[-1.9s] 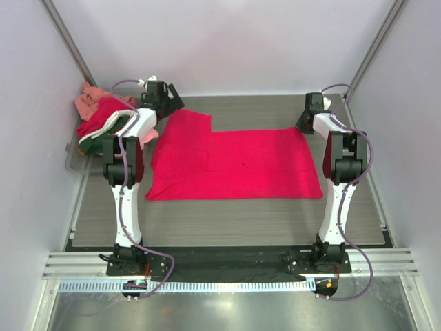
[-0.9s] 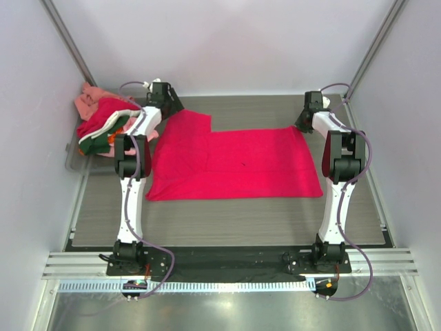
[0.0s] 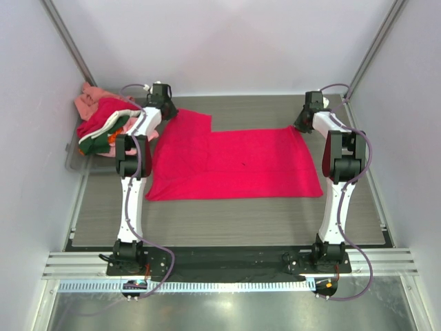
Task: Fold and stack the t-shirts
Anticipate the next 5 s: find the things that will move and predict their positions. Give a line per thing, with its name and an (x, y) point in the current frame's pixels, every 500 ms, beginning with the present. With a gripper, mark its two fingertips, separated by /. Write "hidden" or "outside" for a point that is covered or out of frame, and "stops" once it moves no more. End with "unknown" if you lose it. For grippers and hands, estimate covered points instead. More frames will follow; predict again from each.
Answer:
red t-shirt: (229, 161) (229, 161) (230, 161) (232, 163) (233, 167) (234, 172) (235, 175) stops
robot's left gripper: (176, 114)/(176, 114) (176, 115)/(176, 115) (176, 112)/(176, 112) (173, 122)/(173, 122) (169, 127)/(169, 127) (160, 143)/(160, 143) (159, 150)/(159, 150) (153, 180)/(161, 177) (150, 181)/(169, 173) (162, 166)/(179, 157) (169, 166)/(186, 156)
robot's right gripper: (297, 129)/(297, 129) (297, 129)/(297, 129) (300, 126)/(300, 126) (305, 130)/(305, 130) (313, 136)/(313, 136) (317, 144)/(317, 144) (318, 148)/(318, 148) (317, 163)/(323, 169) (289, 156)/(297, 162) (218, 157)/(225, 159) (197, 163)/(203, 165)

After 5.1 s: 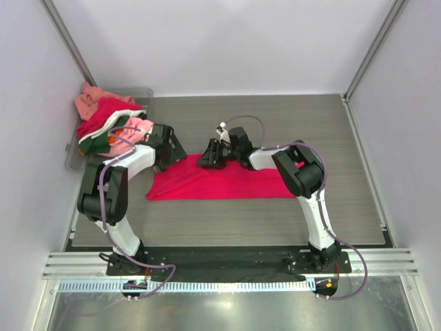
robot's left gripper: (168, 169)/(185, 158) (167, 170)/(183, 159) (165, 170)/(182, 159) (166, 170)/(182, 159) (166, 170)/(182, 159) (165, 170)/(182, 159) (170, 173)/(190, 164) (164, 193)/(183, 183) (171, 183)/(189, 172) (180, 164)/(198, 155) (200, 135)/(218, 129)
robot's right gripper: (196, 165)/(202, 167) (196, 175)/(201, 176) (203, 192)/(208, 191) (190, 174)/(196, 174) (178, 184)/(183, 183) (192, 215)/(195, 212) (230, 182)/(238, 180) (292, 179)/(292, 179) (301, 187)/(301, 187) (292, 189)/(292, 189) (228, 215)/(228, 215)

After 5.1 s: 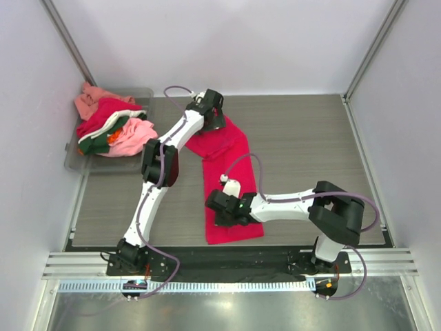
red t-shirt: (227, 177) (228, 173) (227, 172) (227, 172) (227, 172) (227, 172) (227, 172) (227, 171) (225, 164) (223, 149) (223, 146)
robot's left gripper: (204, 134)/(222, 127) (210, 118)/(226, 110) (214, 115)/(229, 105) (202, 114)/(220, 106) (199, 203)/(220, 200) (196, 232)/(213, 228) (202, 237)/(209, 234) (213, 238)/(213, 238) (208, 217)/(208, 217) (204, 170)/(204, 170) (206, 157)/(206, 157)
robot's right gripper: (217, 222)/(217, 222) (235, 176)/(239, 177) (247, 180)/(255, 181) (254, 207)/(264, 208) (260, 230)/(268, 231) (259, 234)/(263, 234) (260, 235)/(260, 235) (260, 235)/(260, 235) (252, 208)/(252, 208) (250, 158)/(250, 159) (245, 146)/(245, 146)

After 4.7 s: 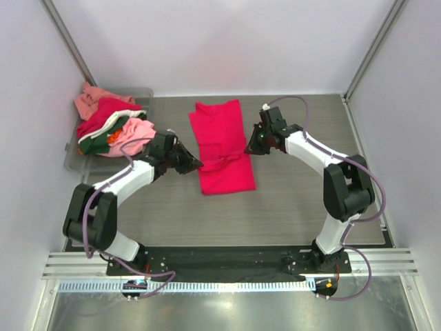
red t-shirt: (223, 147) (223, 145) (223, 144) (223, 144) (223, 144) (223, 144) (222, 151) (223, 161) (226, 159) (227, 154) (225, 149)
robot's left gripper: (203, 164)/(203, 164) (205, 150)/(205, 150) (200, 147)/(211, 133) (199, 175)/(213, 166) (198, 186)/(209, 179) (202, 187)/(210, 181) (207, 186)/(207, 186) (211, 203)/(211, 203) (209, 181)/(209, 181) (205, 152)/(205, 152) (203, 132)/(205, 129)
robot's right gripper: (246, 152)/(246, 152) (245, 141)/(245, 141) (239, 134)/(249, 138) (251, 161)/(261, 164) (250, 179)/(257, 181) (251, 180)/(251, 180) (251, 181)/(251, 181) (258, 190)/(258, 190) (258, 160)/(258, 160) (251, 136)/(251, 136) (243, 117)/(248, 119)

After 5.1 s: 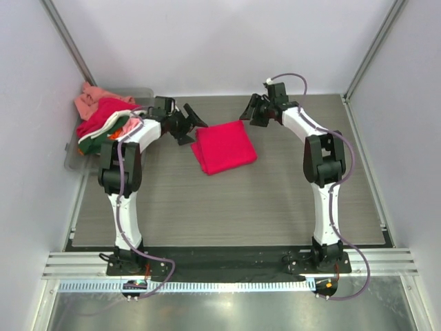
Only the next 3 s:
red t-shirt: (225, 147) (225, 147) (225, 147) (238, 145) (311, 134) (319, 132) (319, 132)
robot's left gripper: (196, 139)/(207, 125) (187, 145)/(202, 134) (181, 162)/(197, 153) (178, 166)/(195, 158) (183, 174)/(199, 166) (167, 175)/(186, 167) (162, 185)/(182, 179)
robot's right gripper: (240, 118)/(250, 122) (246, 129)/(257, 132) (242, 144)/(251, 147) (252, 146)/(252, 146) (325, 136)/(343, 148) (298, 120)/(322, 128) (264, 173)/(287, 174)

